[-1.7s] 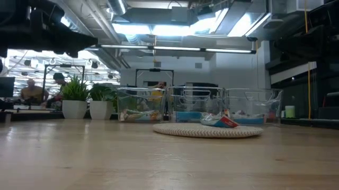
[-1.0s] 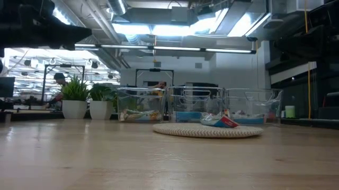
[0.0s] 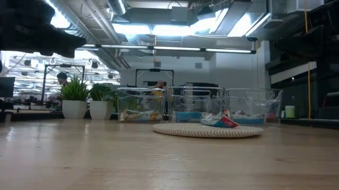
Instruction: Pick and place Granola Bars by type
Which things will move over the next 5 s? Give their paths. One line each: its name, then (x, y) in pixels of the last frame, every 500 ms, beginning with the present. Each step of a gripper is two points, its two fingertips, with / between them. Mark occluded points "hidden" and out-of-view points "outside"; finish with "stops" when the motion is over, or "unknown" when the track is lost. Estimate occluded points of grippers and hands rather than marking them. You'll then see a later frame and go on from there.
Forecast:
robot's right gripper: (276, 44)/(274, 45) (276, 44)/(274, 44) (276, 44)/(274, 44) (276, 30)/(274, 31) (275, 24)/(273, 26) (271, 17)/(264, 26) (245, 11)/(239, 22) (240, 49)/(232, 57) (237, 106)/(229, 108) (226, 114)/(222, 113) (223, 121)/(221, 119)

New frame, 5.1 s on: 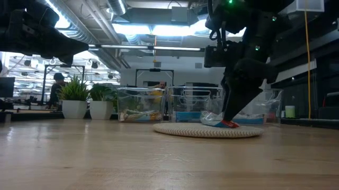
blue and red wrapped granola bar: (220, 121) (223, 109) (218, 63) (228, 49) (237, 36) (244, 30) (246, 54) (247, 78) (245, 82) stops
robot's right gripper: (223, 121)/(221, 119) (230, 115)/(229, 115) (212, 42)/(212, 42) (223, 26)/(223, 26) (245, 7)/(245, 7) (241, 17)/(242, 17) (240, 40)/(240, 40) (244, 75)/(244, 75) stops

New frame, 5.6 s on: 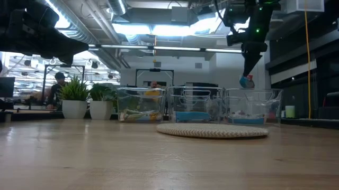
blue and red wrapped granola bar: (247, 82) (246, 99) (246, 116) stops
robot's right gripper: (246, 75)/(246, 75) (244, 91)/(244, 91) (245, 91)/(245, 89) (225, 35)/(224, 38) outside outside (283, 21)/(283, 21) (277, 38)/(276, 38) (268, 46)/(268, 46) (267, 48)/(266, 48) (267, 48)/(266, 48)

